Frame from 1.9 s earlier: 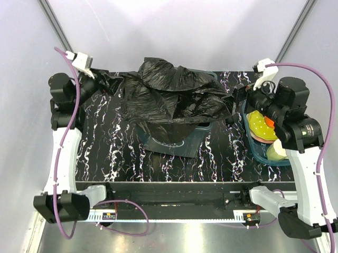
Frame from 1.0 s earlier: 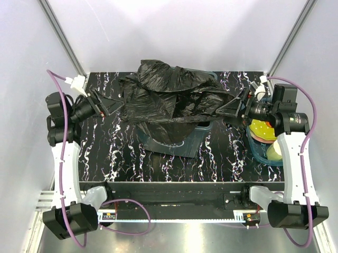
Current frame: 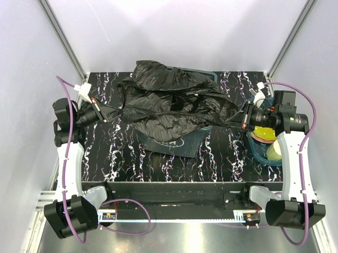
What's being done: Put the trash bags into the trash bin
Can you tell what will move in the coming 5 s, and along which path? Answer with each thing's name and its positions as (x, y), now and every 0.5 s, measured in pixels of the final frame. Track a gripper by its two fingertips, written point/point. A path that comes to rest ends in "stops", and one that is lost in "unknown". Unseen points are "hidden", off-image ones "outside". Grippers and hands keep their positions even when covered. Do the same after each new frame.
black trash bag: (174, 101) (174, 101) (173, 105) (173, 106) (173, 107) (173, 108) (174, 108) (175, 106) (175, 106) (175, 102) (173, 96)
robot's left gripper: (124, 110)/(124, 110) (123, 110)/(123, 110) (121, 119)/(121, 119) (119, 117)/(119, 117) (111, 112)/(119, 116) (107, 110)/(116, 119) (115, 98)/(121, 108) (120, 95)/(123, 99) (118, 90)/(123, 97) (124, 81)/(125, 82) (132, 66)/(132, 66)
robot's right gripper: (224, 125)/(224, 125) (226, 125)/(226, 125) (226, 132)/(226, 132) (230, 124)/(230, 124) (226, 116)/(235, 117) (229, 121)/(241, 115) (223, 112)/(233, 101) (219, 107)/(225, 99) (220, 99)/(226, 92) (223, 82)/(223, 82) (222, 75)/(222, 75)

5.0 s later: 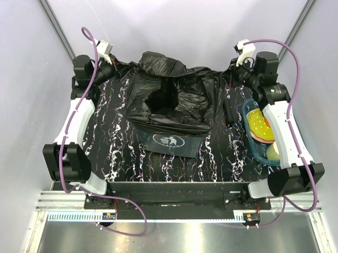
black trash bag: (173, 96) (172, 96) (172, 97) (172, 97) (169, 100) (168, 103) (168, 103) (168, 104) (168, 104) (169, 106) (170, 106)
robot's left gripper: (132, 66)/(132, 66) (137, 72)/(137, 72) (136, 73)/(136, 73) (141, 76)/(141, 76) (139, 95)/(139, 95) (112, 95)/(116, 89) (125, 116)/(128, 108) (131, 119)/(131, 115) (132, 119)/(132, 119) (129, 129)/(129, 129) (123, 139)/(126, 135)
robot's right gripper: (222, 75)/(222, 75) (218, 83)/(218, 83) (217, 88)/(217, 88) (213, 92)/(213, 92) (214, 97)/(214, 97) (216, 99)/(226, 99) (218, 107)/(223, 116) (207, 119)/(207, 120) (203, 110)/(203, 110) (208, 120)/(208, 120) (209, 127)/(216, 131)

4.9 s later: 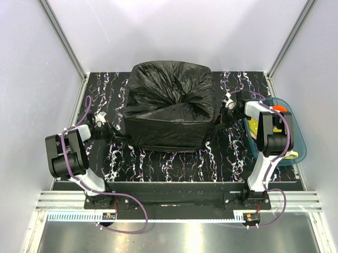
black trash bag: (170, 106) (170, 106) (170, 106) (170, 106) (172, 108) (171, 110) (172, 114) stops
dark teal trash bin: (170, 108) (170, 108) (170, 108) (170, 108) (172, 109) (171, 111) (172, 114) stops
robot's left gripper: (127, 137)/(127, 137) (101, 113)/(113, 111) (96, 92)/(107, 106) (127, 92)/(129, 110) (137, 107)/(137, 108) (134, 119)/(134, 119) (135, 128)/(135, 128) (123, 119)/(127, 130) (123, 101)/(125, 119) (135, 103)/(135, 108) (134, 114)/(134, 114)
robot's right gripper: (211, 128)/(211, 128) (223, 111)/(235, 113) (227, 108)/(236, 95) (214, 120)/(215, 102) (212, 110)/(212, 110) (212, 117)/(212, 117) (209, 124)/(209, 124) (214, 132)/(218, 121) (219, 114)/(223, 98) (210, 106)/(210, 105) (207, 110)/(207, 110)

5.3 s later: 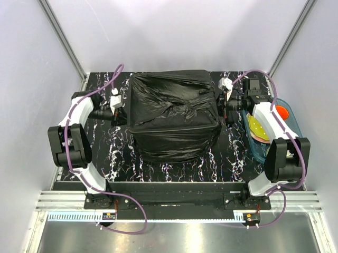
robot's left gripper: (134, 123)/(134, 123) (123, 113)/(125, 126) (109, 94)/(117, 111) (134, 105)/(135, 124) (139, 113)/(139, 113) (139, 117)/(139, 117) (138, 130)/(138, 130) (124, 112)/(127, 126) (135, 103)/(136, 122) (139, 115)/(139, 115) (136, 121)/(136, 124)
robot's right gripper: (205, 112)/(205, 112) (204, 117)/(206, 109) (212, 114)/(216, 103) (211, 113)/(213, 99) (210, 114)/(210, 104) (207, 114)/(207, 114) (203, 115)/(203, 115) (208, 114)/(211, 103) (217, 105)/(222, 94) (208, 104)/(212, 93) (214, 98)/(222, 88)

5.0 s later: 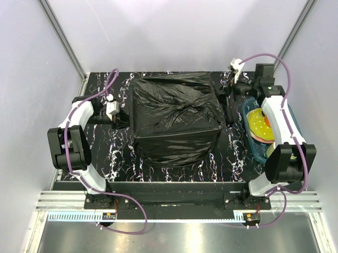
robot's left gripper: (136, 122)/(136, 124) (129, 119)/(130, 126) (127, 116)/(132, 121) (125, 112)/(131, 118) (124, 112)/(131, 117) (123, 111)/(130, 117) (123, 110)/(130, 116) (120, 104)/(128, 110) (119, 104)/(128, 111) (119, 106)/(128, 113) (119, 107)/(128, 114)
robot's right gripper: (213, 99)/(220, 89) (214, 79)/(219, 70) (179, 111)/(180, 104) (176, 132)/(178, 120) (177, 141)/(179, 130) (178, 145)/(181, 135) (171, 134)/(174, 124) (167, 122)/(169, 109) (168, 143)/(169, 130) (174, 150)/(175, 138) (177, 149)/(176, 136)

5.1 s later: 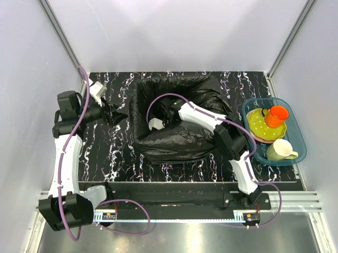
robot's left gripper: (119, 107)/(128, 114) (119, 107)/(128, 114) (111, 91)/(121, 99) (149, 64)/(156, 78) (196, 110)/(200, 121) (196, 128)/(200, 136) (190, 139)/(192, 145) (182, 142)/(185, 149) (175, 143)/(178, 150) (179, 132)/(182, 141) (181, 119)/(184, 131)
robot's right gripper: (177, 149)/(176, 136) (170, 135)/(171, 120) (167, 114)/(170, 96) (195, 67)/(211, 53) (226, 75)/(240, 76) (220, 82)/(229, 87) (219, 83)/(226, 88) (218, 84)/(224, 89) (214, 86)/(220, 90) (212, 88)/(216, 88) (211, 87)/(215, 88)

